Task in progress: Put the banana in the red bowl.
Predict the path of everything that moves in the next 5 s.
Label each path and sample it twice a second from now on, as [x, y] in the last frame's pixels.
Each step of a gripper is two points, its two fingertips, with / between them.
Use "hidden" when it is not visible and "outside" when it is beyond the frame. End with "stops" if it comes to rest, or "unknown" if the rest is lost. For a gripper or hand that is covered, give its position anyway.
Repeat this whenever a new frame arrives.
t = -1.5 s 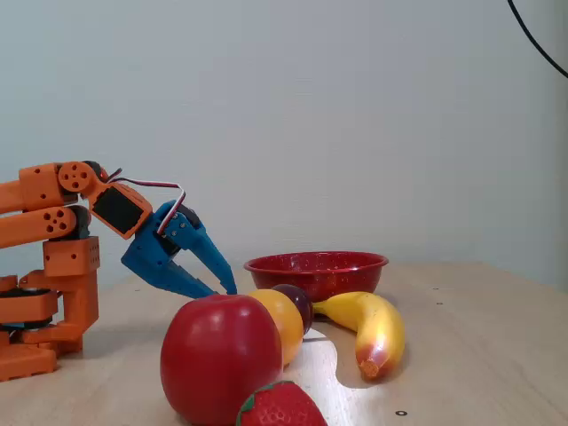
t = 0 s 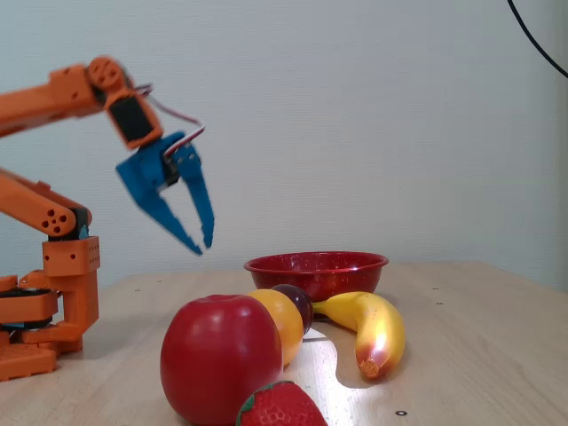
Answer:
yellow banana: [371, 327] [371, 327] [371, 327] [371, 327] [371, 327] [371, 327] [371, 327] [371, 327] [368, 327] [362, 328] [356, 328]
blue robot gripper: [201, 254]/[209, 247] [246, 254]/[282, 241] [291, 255]/[356, 236] [325, 291]/[417, 249] [324, 321]/[436, 276] [326, 336]/[443, 293] [329, 342]/[446, 298] [329, 343]/[436, 312] [333, 343]/[415, 324] [337, 343]/[394, 334] [338, 343]/[388, 339]

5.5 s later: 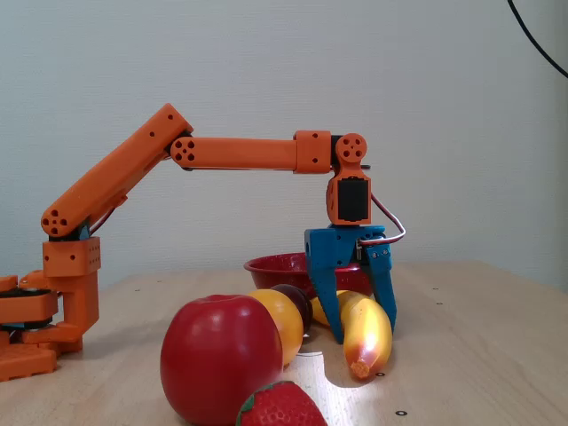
yellow banana: [360, 328] [364, 323] [375, 290] [344, 224] [316, 210] [304, 230] [309, 247] [317, 253] [325, 258] [329, 259] [332, 258]
blue robot gripper: [341, 343]/[391, 337] [345, 340]/[400, 337] [359, 311]/[413, 304] [337, 247]/[382, 227] [312, 232]/[349, 204] [299, 250]/[332, 225] [301, 261]/[330, 237] [303, 246]/[322, 231] [306, 232]/[315, 224] [286, 249]/[291, 242] [260, 274]/[264, 266]

